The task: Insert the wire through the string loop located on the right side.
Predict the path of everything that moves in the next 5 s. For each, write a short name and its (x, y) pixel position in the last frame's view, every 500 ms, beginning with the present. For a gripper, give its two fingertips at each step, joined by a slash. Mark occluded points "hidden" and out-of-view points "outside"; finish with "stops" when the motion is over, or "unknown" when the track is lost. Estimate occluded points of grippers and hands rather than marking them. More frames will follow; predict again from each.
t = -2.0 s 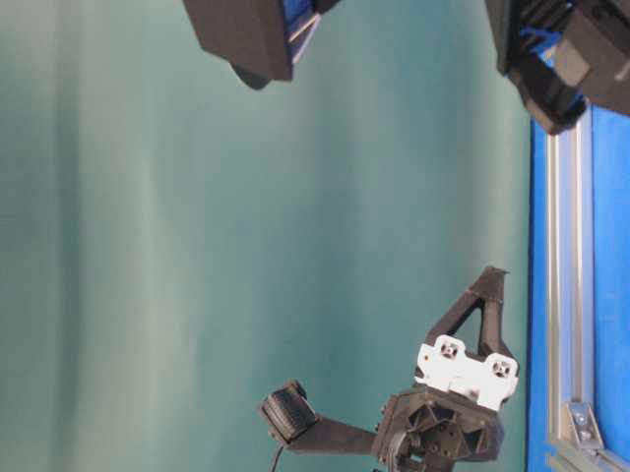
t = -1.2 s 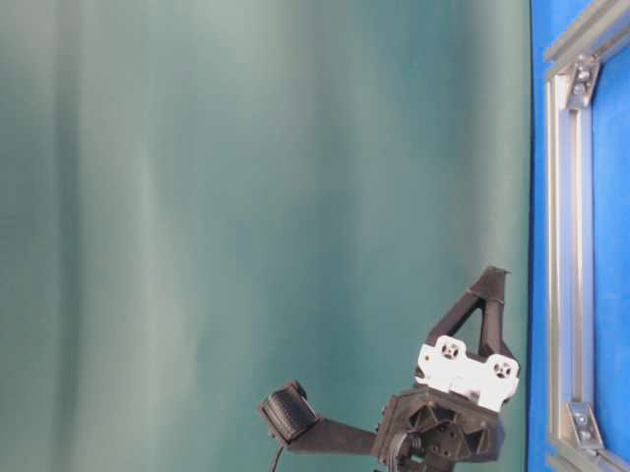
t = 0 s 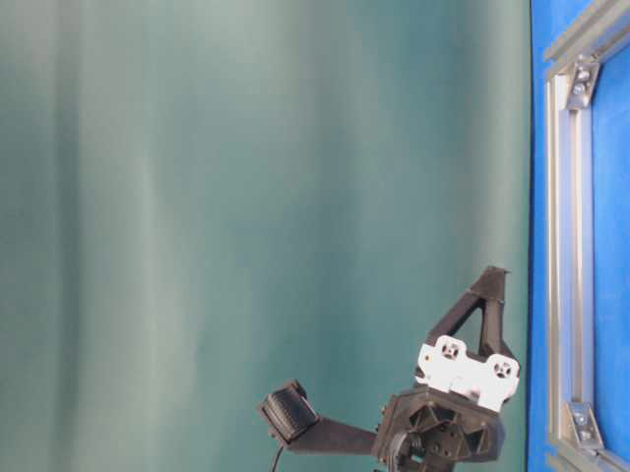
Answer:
left gripper: (499, 268)/(496, 267) (499, 268)/(496, 267) (499, 268)/(496, 267) (499, 268)/(496, 267) (499, 268)/(496, 267) (499, 268)/(496, 267) (500, 268)/(497, 267) (517, 260)/(514, 259) outside (615, 179)/(609, 178) (618, 58)/(612, 57)

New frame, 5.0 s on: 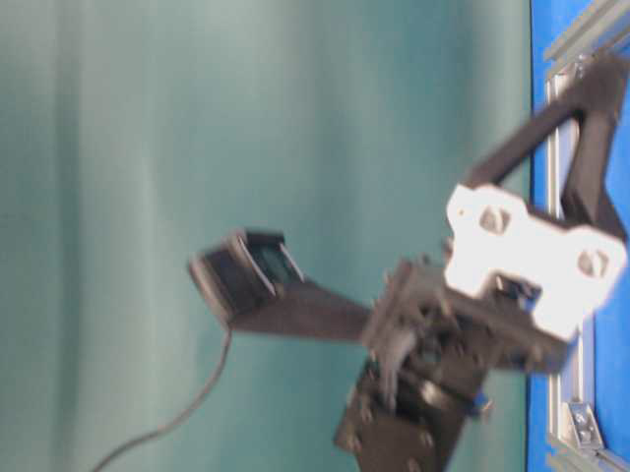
left gripper: (618, 58)/(612, 57) (615, 26)/(609, 26) outside outside outside outside outside outside outside outside outside

